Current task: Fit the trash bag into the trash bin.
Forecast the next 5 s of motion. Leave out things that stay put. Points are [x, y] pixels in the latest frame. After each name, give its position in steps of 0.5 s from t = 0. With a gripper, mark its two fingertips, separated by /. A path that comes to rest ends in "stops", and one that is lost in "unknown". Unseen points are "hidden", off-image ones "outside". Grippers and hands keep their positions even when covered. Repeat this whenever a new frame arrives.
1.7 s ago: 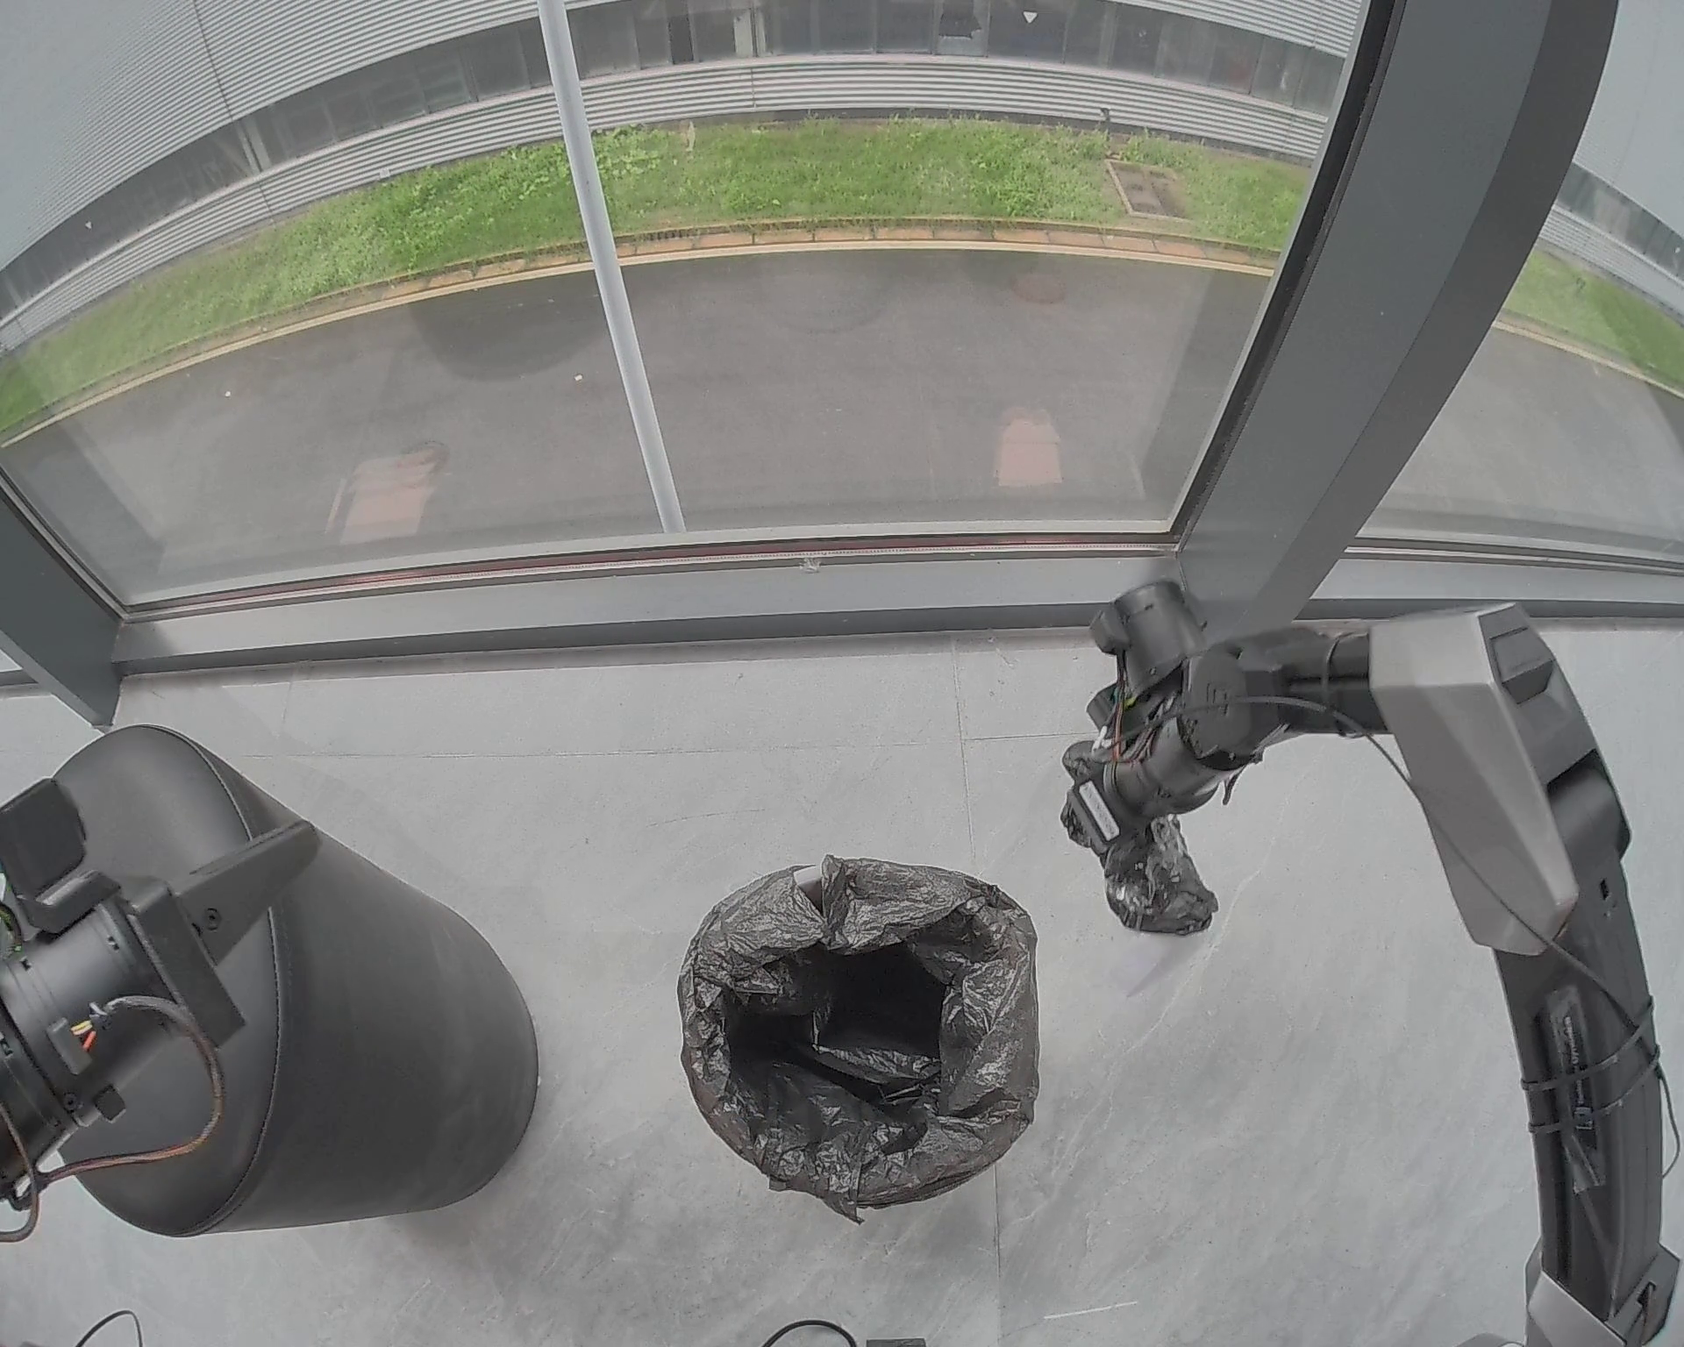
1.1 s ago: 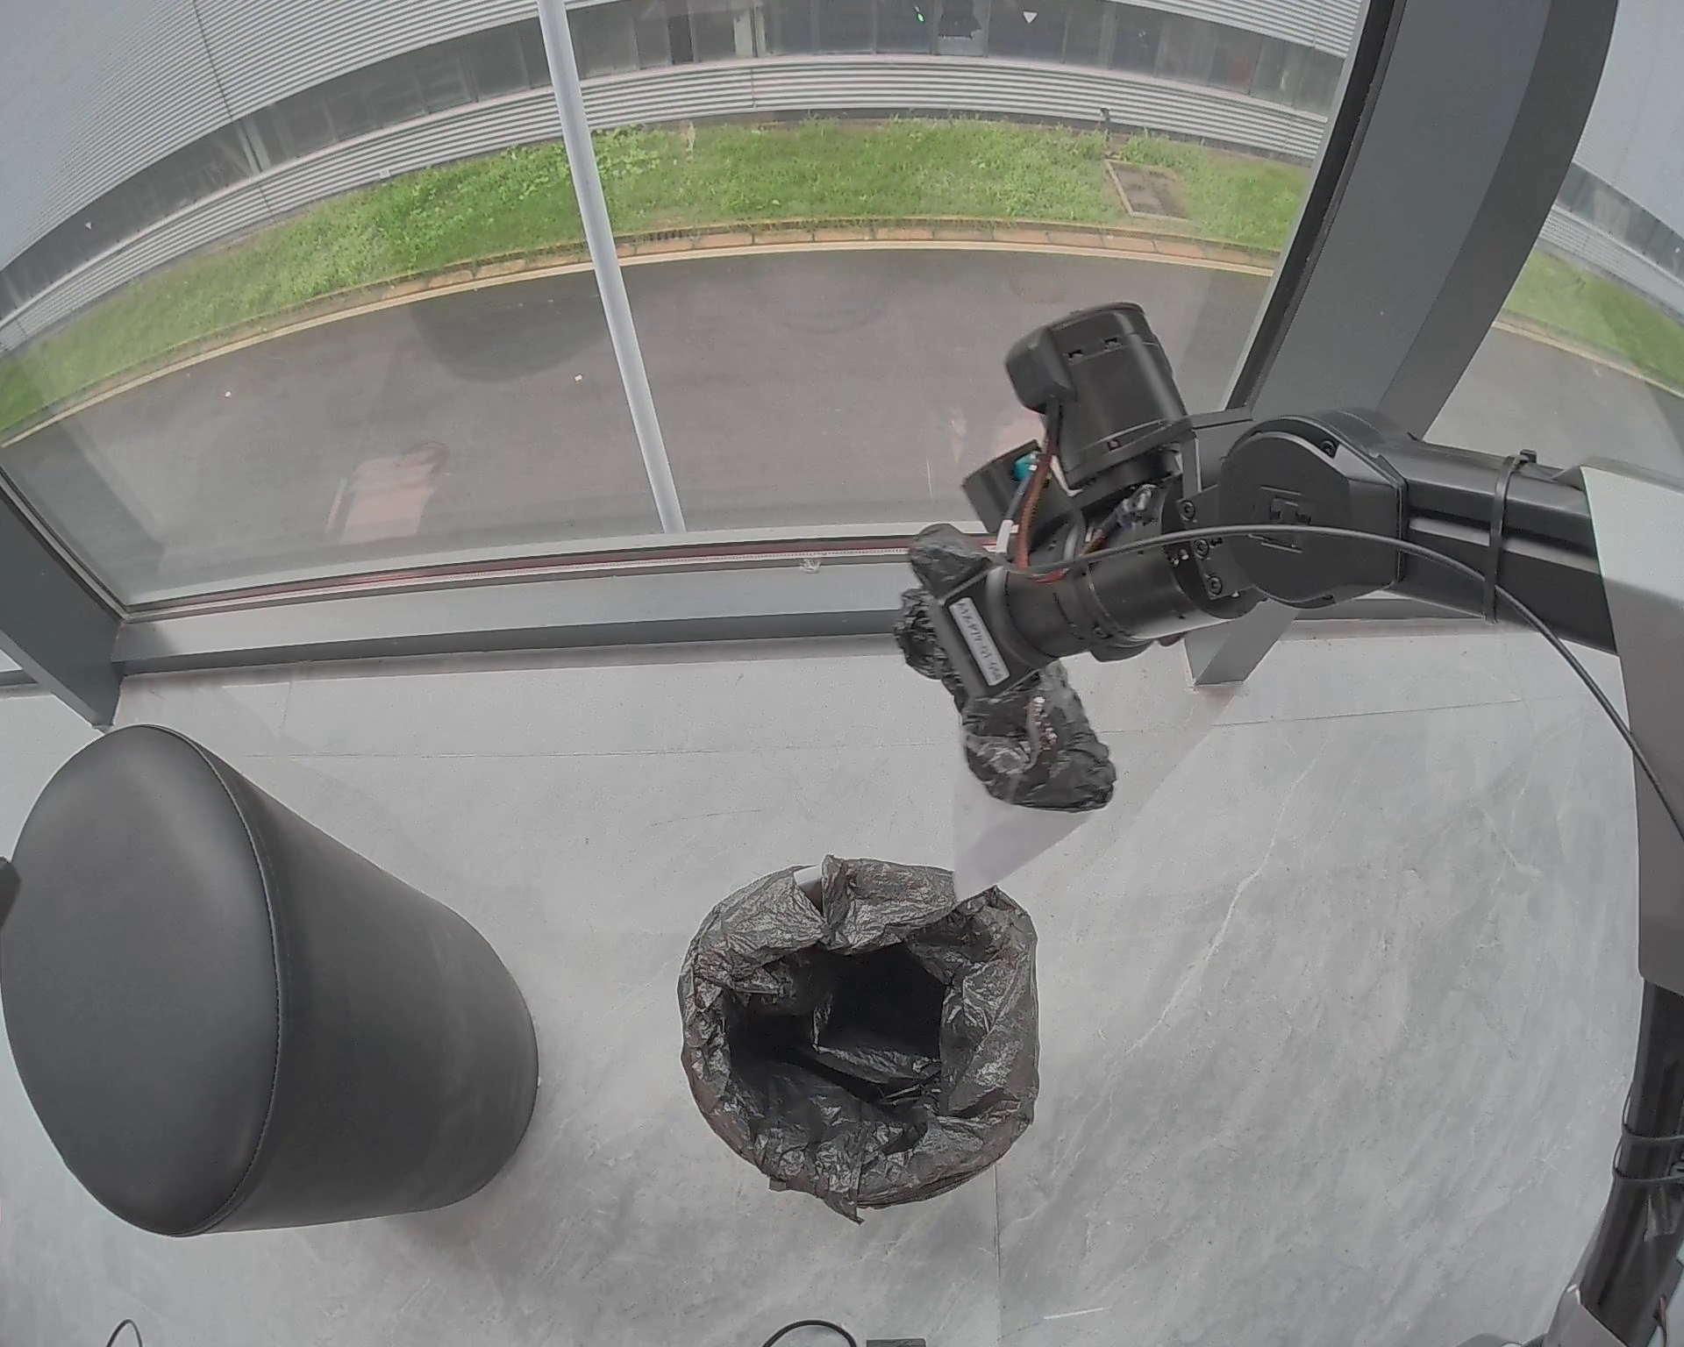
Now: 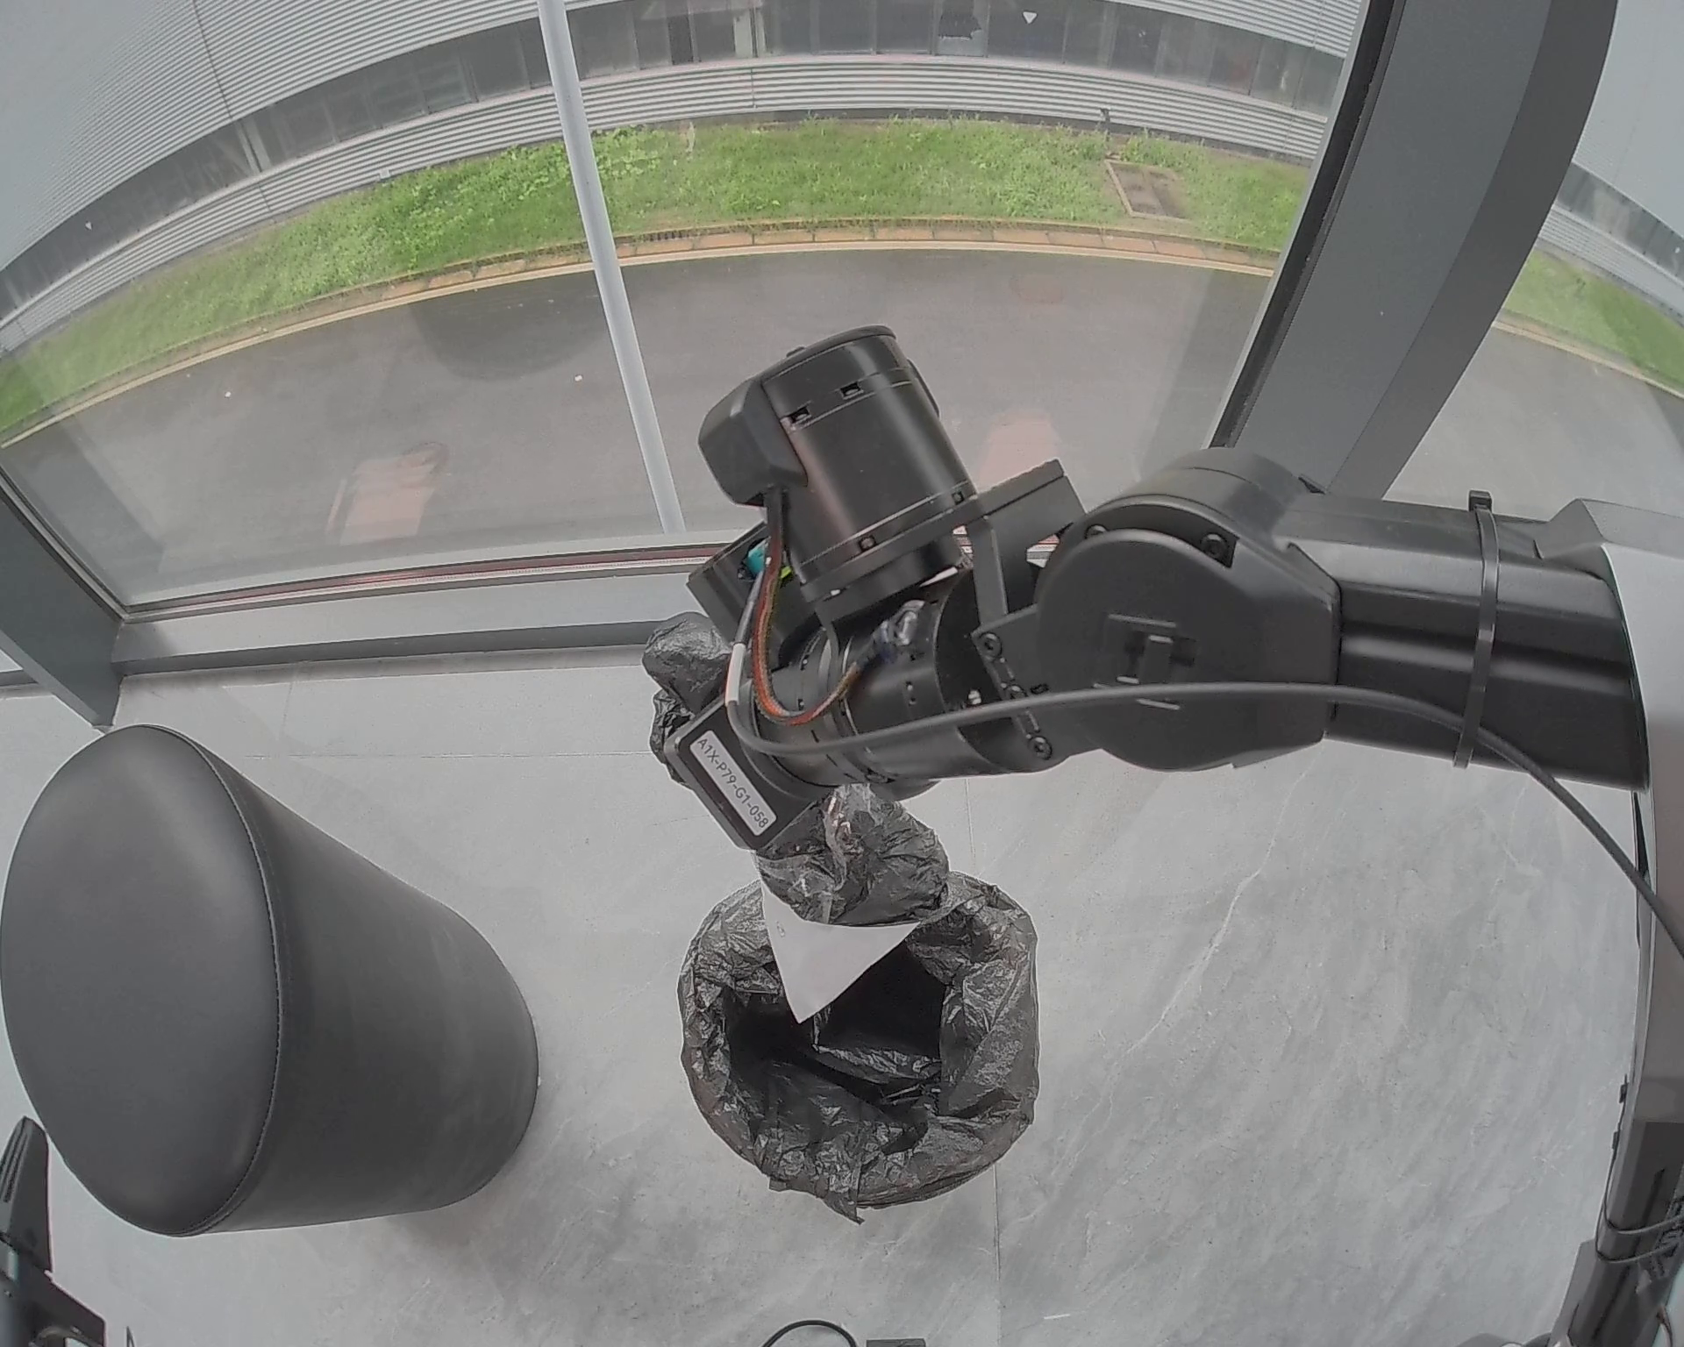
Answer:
crumpled black bag with white sheet: [800, 800] [759, 768] [723, 761] [712, 847] [732, 905] [782, 916] [800, 929] [809, 970] [842, 1037] stops
robot's left gripper: [38, 1125]/[41, 1125] [75, 1144]/[80, 1145] [82, 1147]/[86, 1148] [130, 1173]/[136, 1176] stops
robot's right gripper: [729, 728]/[737, 722] [691, 715]/[699, 708] [664, 675]/[673, 669] [647, 780]/[655, 773] [668, 841]/[675, 835] [725, 855]/[731, 849] [744, 870]/[751, 864] [748, 882]/[755, 877] [696, 937]/[815, 828] stops

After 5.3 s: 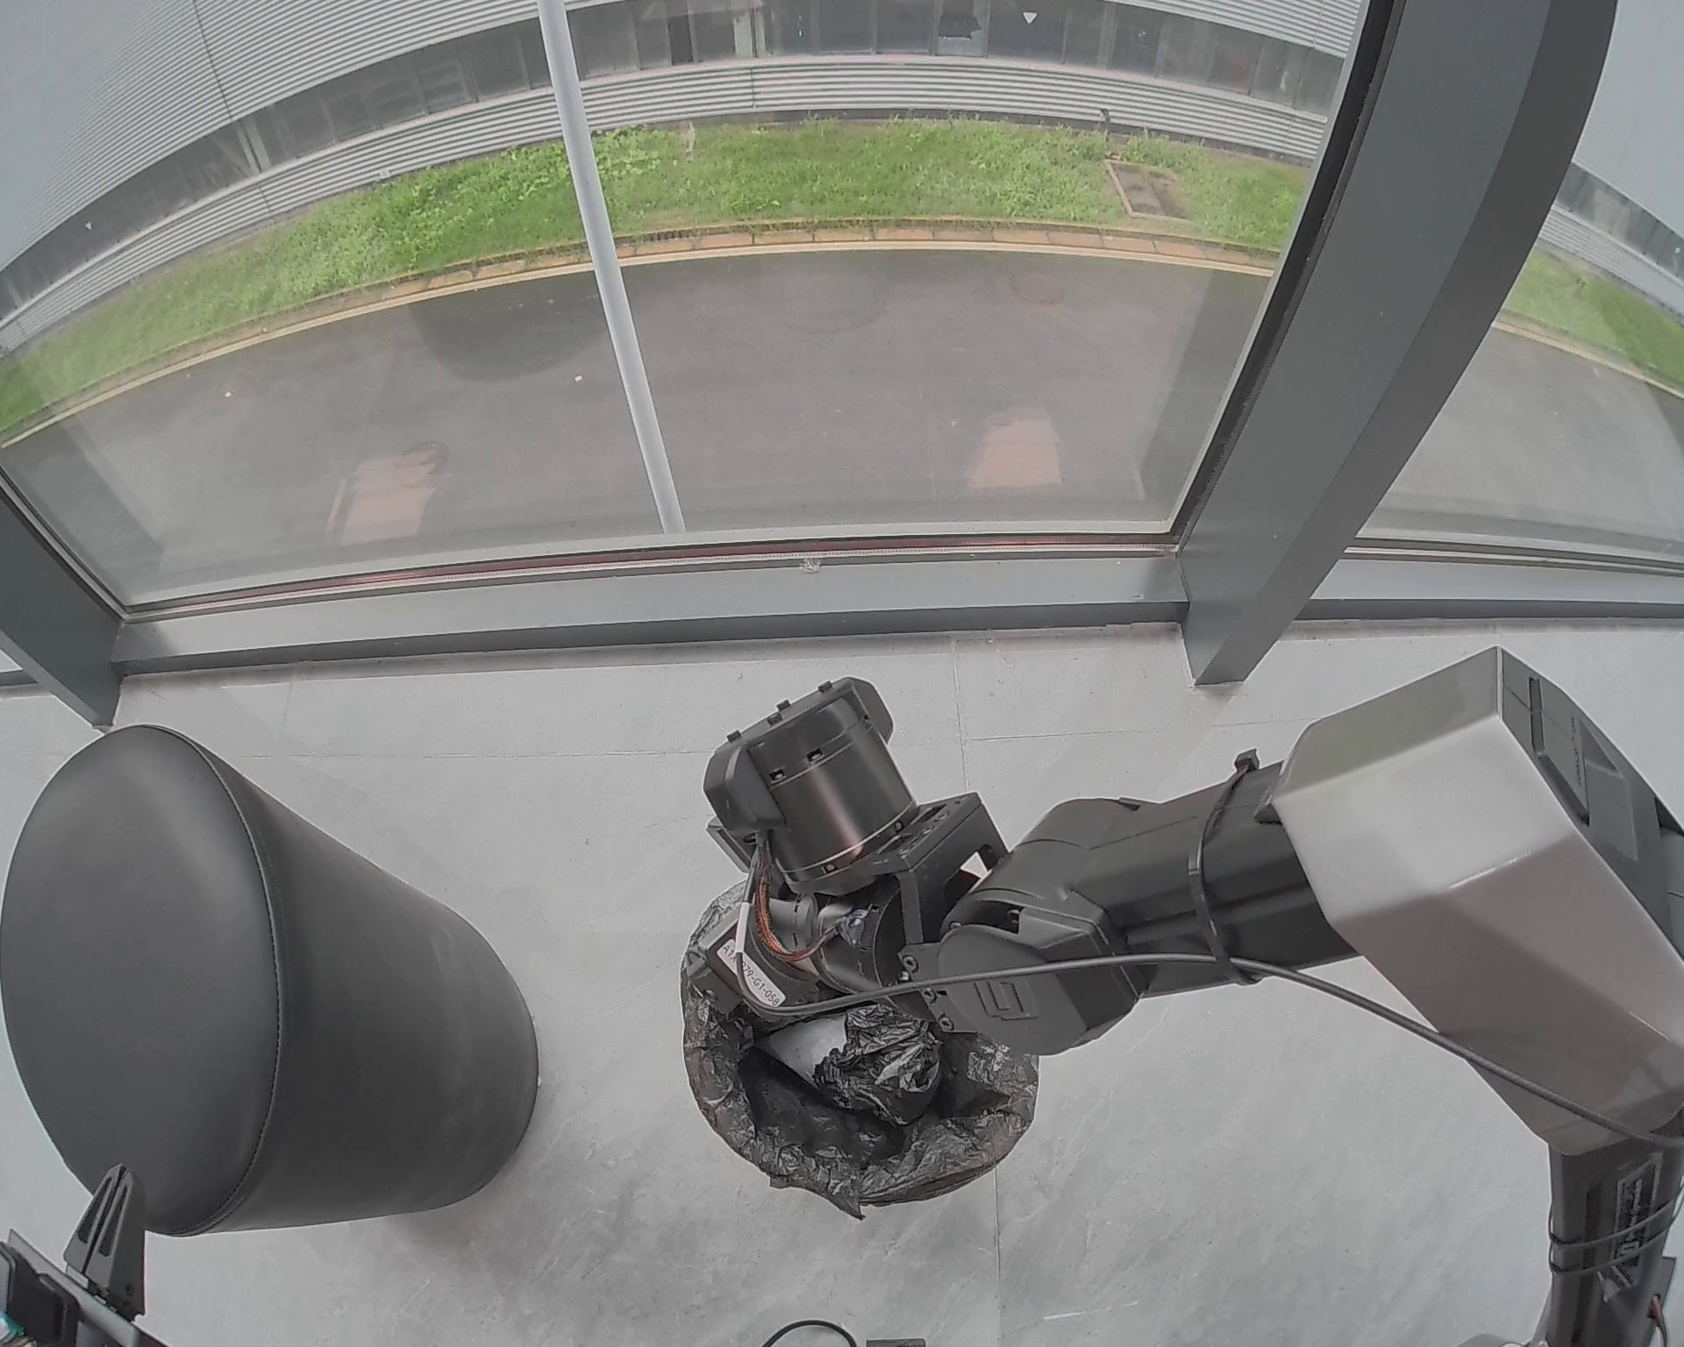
crumpled black bag with white sheet: [850, 1042] [850, 1042] [851, 1044] [852, 1046] [861, 1059] [882, 1089] [902, 1118] [901, 1116] [897, 1110] [892, 1089] [895, 1068]
trash bin with black liner: [860, 1034] [860, 1034] [860, 1034] [860, 1034] [867, 1047] [885, 1080] [902, 1113] [904, 1117] [900, 1113] [892, 1094] [887, 1079]
robot's left gripper: [135, 1176]/[140, 1179] [104, 1159]/[174, 1196] [83, 1146]/[203, 1210] stops
robot's right gripper: [699, 948]/[816, 839] [712, 979]/[823, 871] [775, 968]/[801, 941] [780, 987]/[784, 982] [783, 974]/[787, 969] [906, 1138]/[910, 1134] [957, 1211]/[960, 1207] [937, 1198]/[940, 1194] [944, 1155]/[947, 1151] [919, 1118]/[922, 1113] [921, 1095]/[924, 1091]

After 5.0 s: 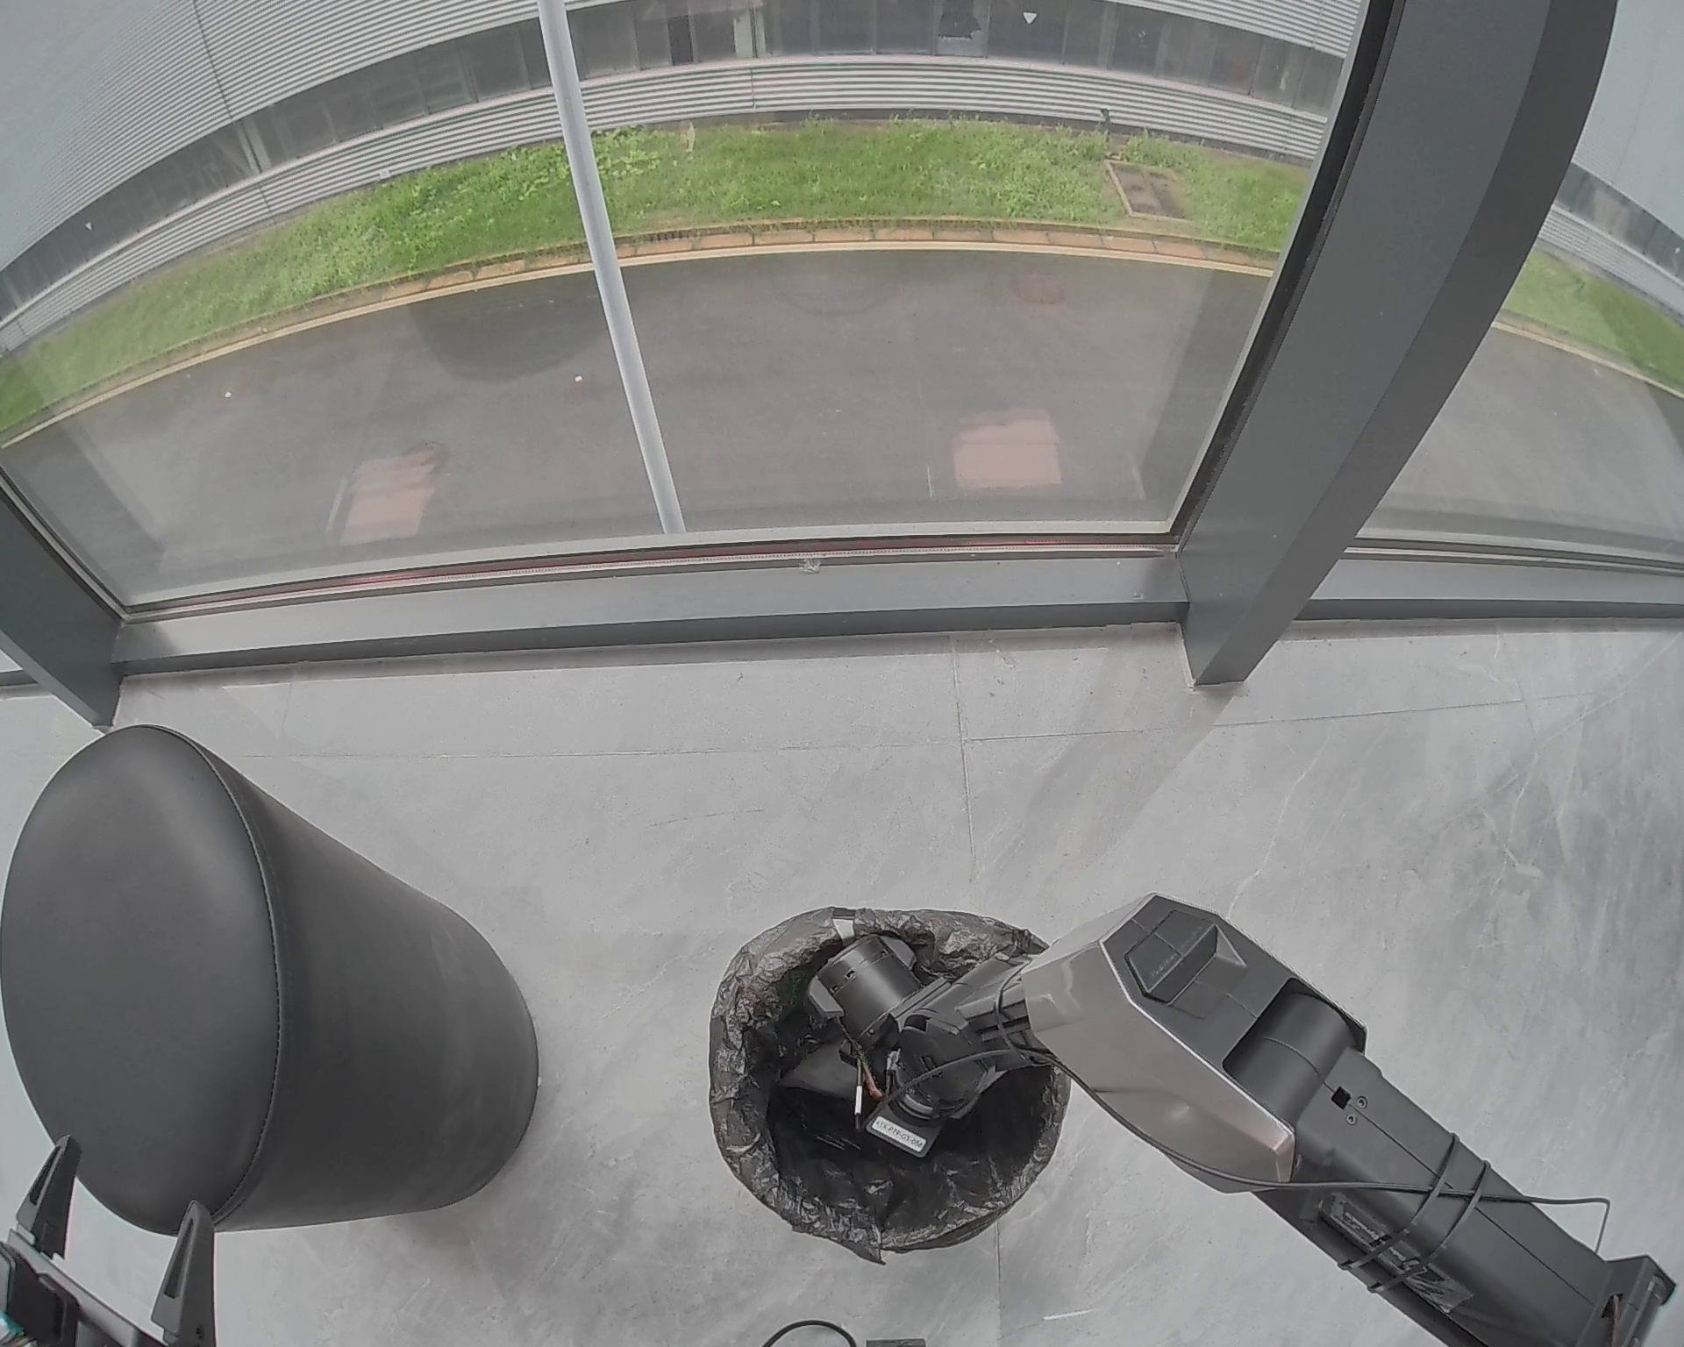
robot's right gripper: [921, 1095]/[924, 1091] [914, 1103]/[916, 1099] [896, 1072]/[899, 1067] [889, 1052]/[891, 1048] [913, 1060]/[916, 1056] [904, 1055]/[907, 1051] [888, 1037]/[891, 1033] [947, 995]/[950, 990] [1059, 849]/[1063, 843] [1166, 723]/[1170, 716] [1449, 598]/[1453, 591]

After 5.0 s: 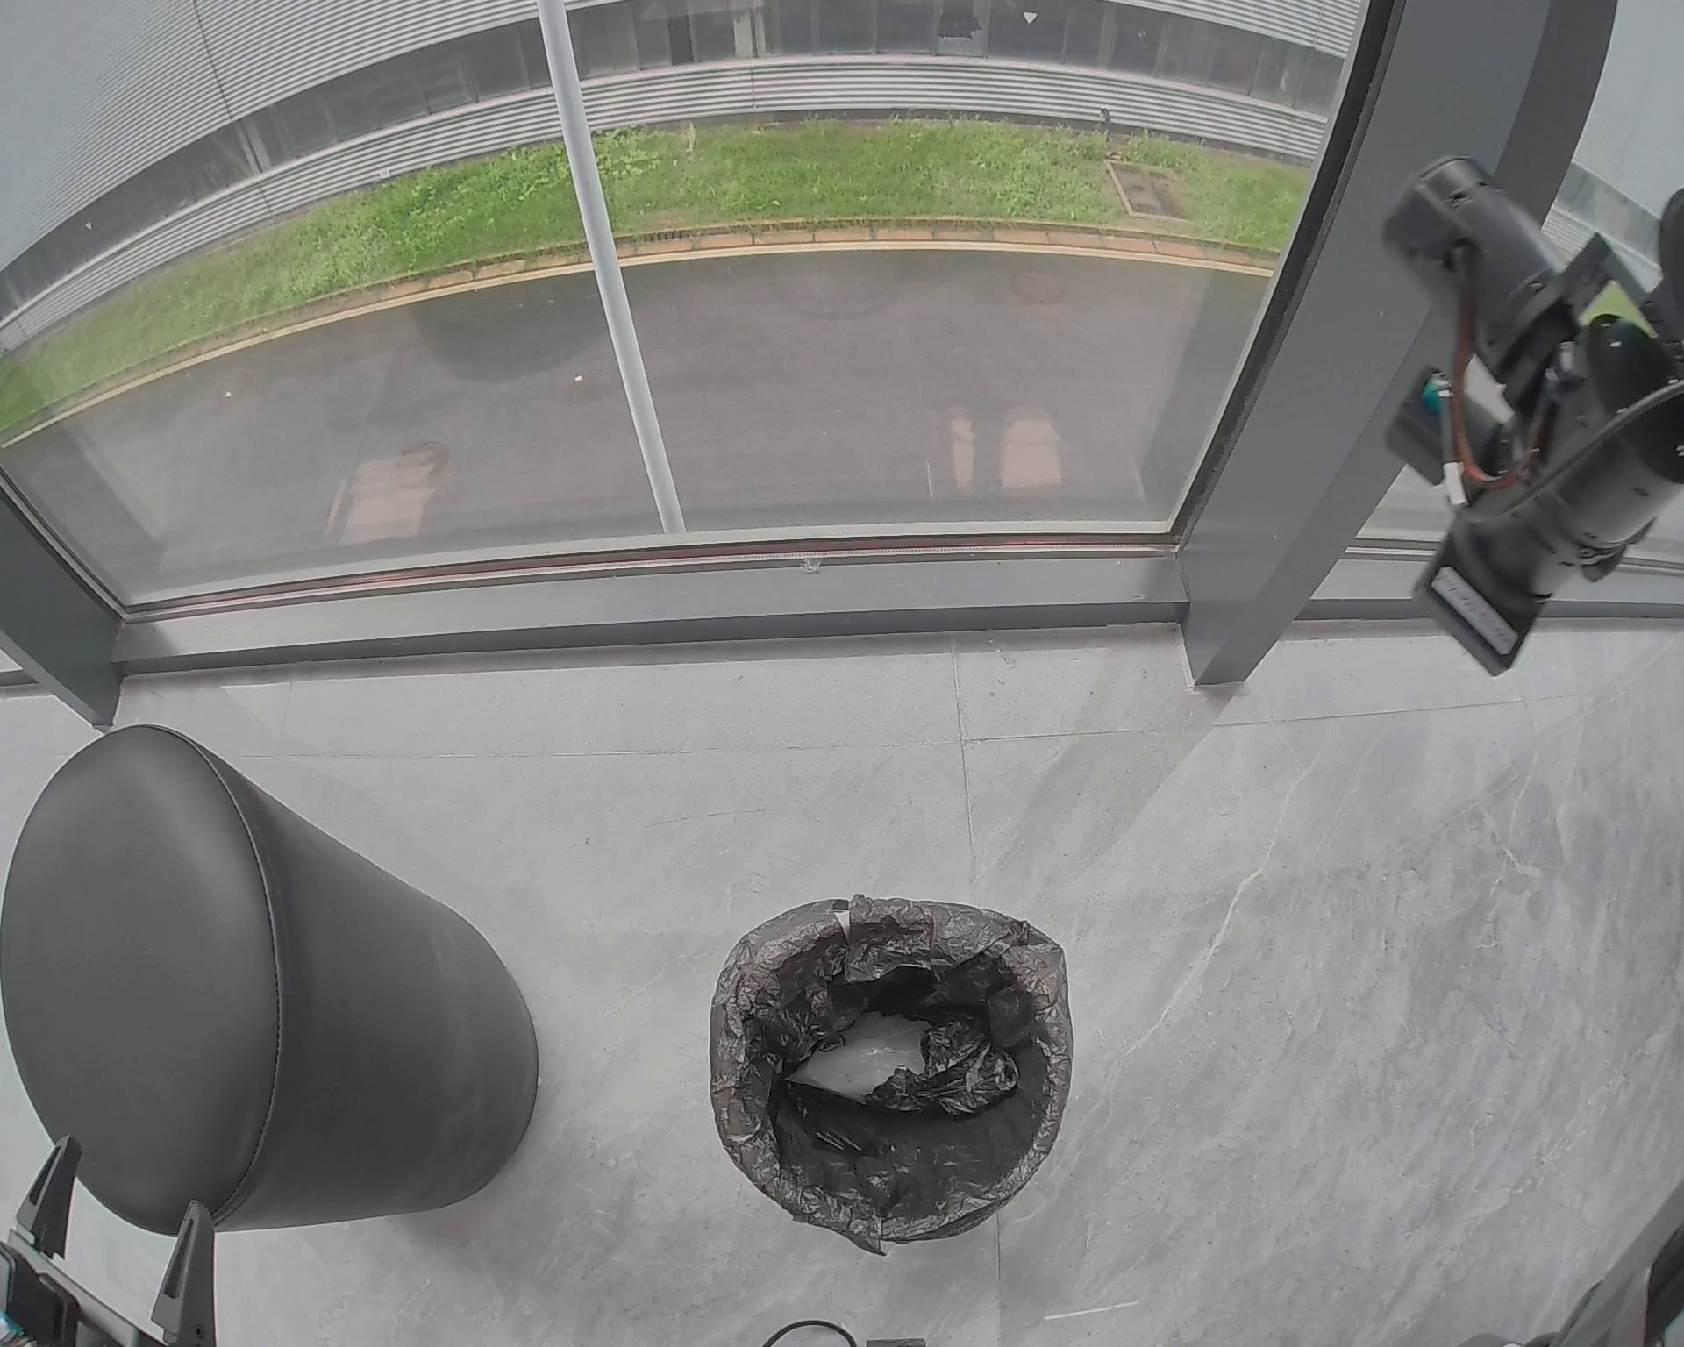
robot's right gripper: [1449, 598]/[1453, 591] outside outside outside outside outside outside outside outside outside outside

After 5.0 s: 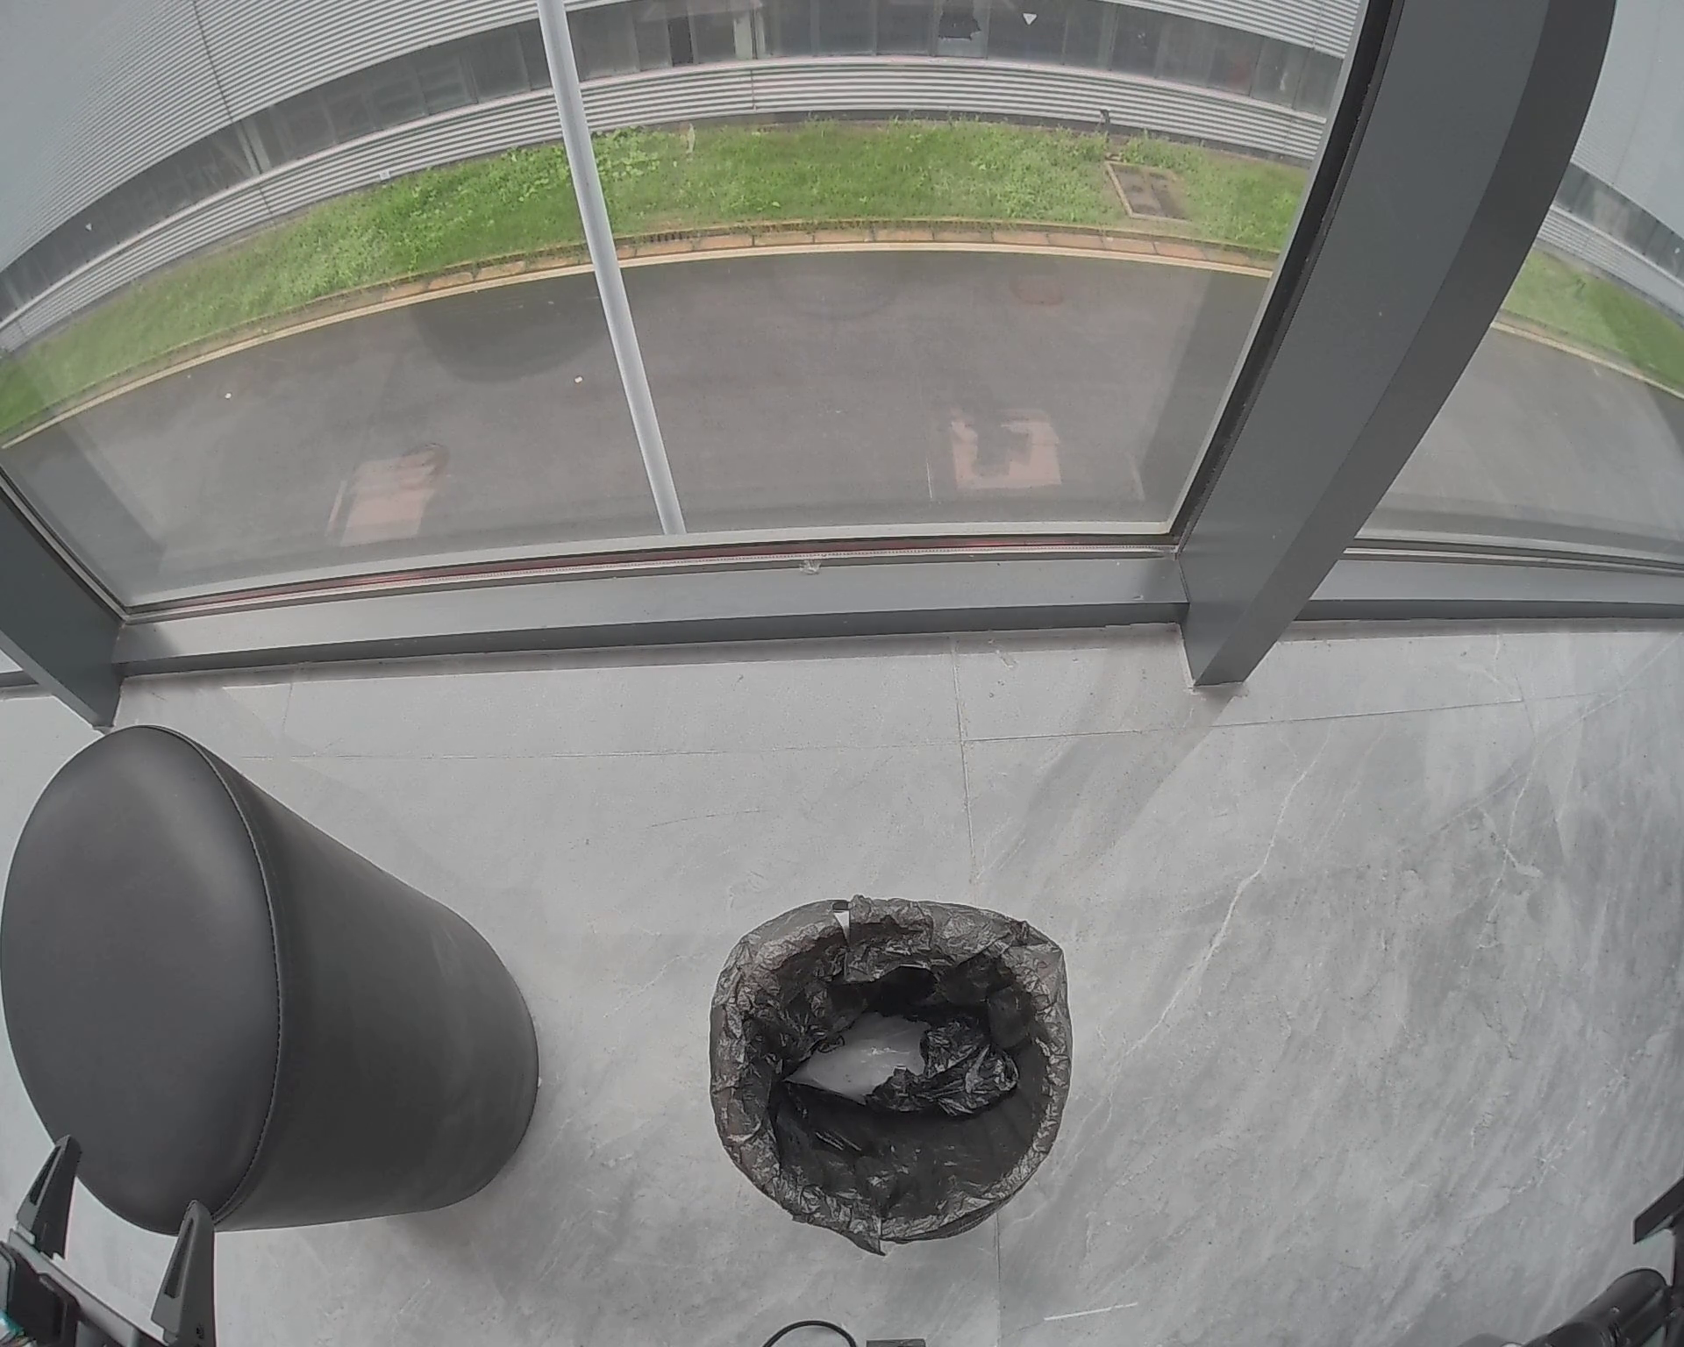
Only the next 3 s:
robot's right gripper: outside [1682, 1057]/outside [1655, 1075]/[1660, 1072] [1641, 1092]/[1645, 1088] stops

